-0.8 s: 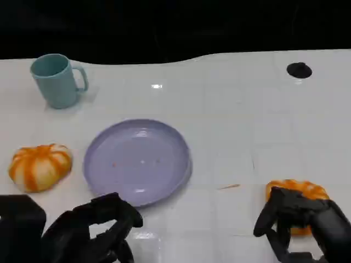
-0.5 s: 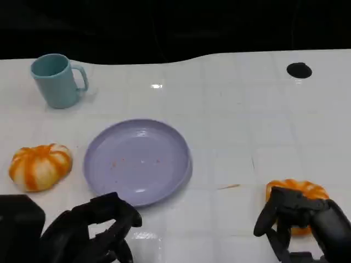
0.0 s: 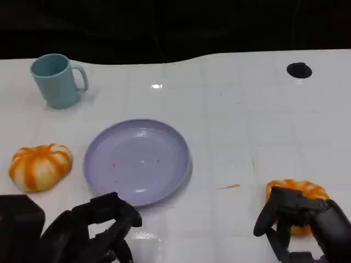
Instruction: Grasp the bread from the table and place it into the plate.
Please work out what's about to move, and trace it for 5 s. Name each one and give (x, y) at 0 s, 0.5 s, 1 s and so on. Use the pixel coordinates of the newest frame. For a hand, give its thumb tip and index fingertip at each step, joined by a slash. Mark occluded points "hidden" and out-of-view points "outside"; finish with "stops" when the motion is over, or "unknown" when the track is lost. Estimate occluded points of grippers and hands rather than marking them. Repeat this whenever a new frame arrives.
orange-striped bread bun: (297, 207) (297, 207) (297, 207) (297, 207) (297, 207) (297, 207) (293, 200) (291, 188) (290, 178) (265, 163) (223, 150)
left robot hand: (129, 220)/(138, 224) (129, 220)/(138, 224) (129, 220)/(138, 224) (129, 219)/(138, 224) (134, 218)/(142, 223) (136, 217)/(143, 222) (136, 217)/(144, 222) (136, 216)/(144, 221) (136, 216)/(144, 221) (136, 216)/(144, 221) (137, 219)/(146, 224)
right robot hand: (269, 231)/(257, 233) (266, 228)/(250, 224) (275, 234)/(256, 198) (286, 241)/(264, 177) (296, 240)/(272, 176) (299, 237)/(276, 183) (292, 224)/(272, 180) (284, 208)/(273, 172) (281, 200)/(274, 167) (256, 187)/(251, 156) (215, 175)/(210, 144)

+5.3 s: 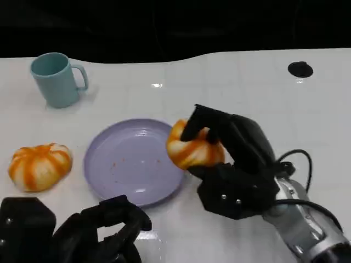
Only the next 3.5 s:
orange-striped bread bun: (196, 145) (166, 144) (143, 169) (138, 172) (133, 175) stops
right robot hand: (190, 169)/(184, 139) (161, 165)/(152, 135) (151, 162)/(139, 122) (169, 177)/(155, 138) (186, 192)/(170, 154) (218, 208)/(203, 183) (254, 226)/(240, 215) (282, 239)/(269, 242)

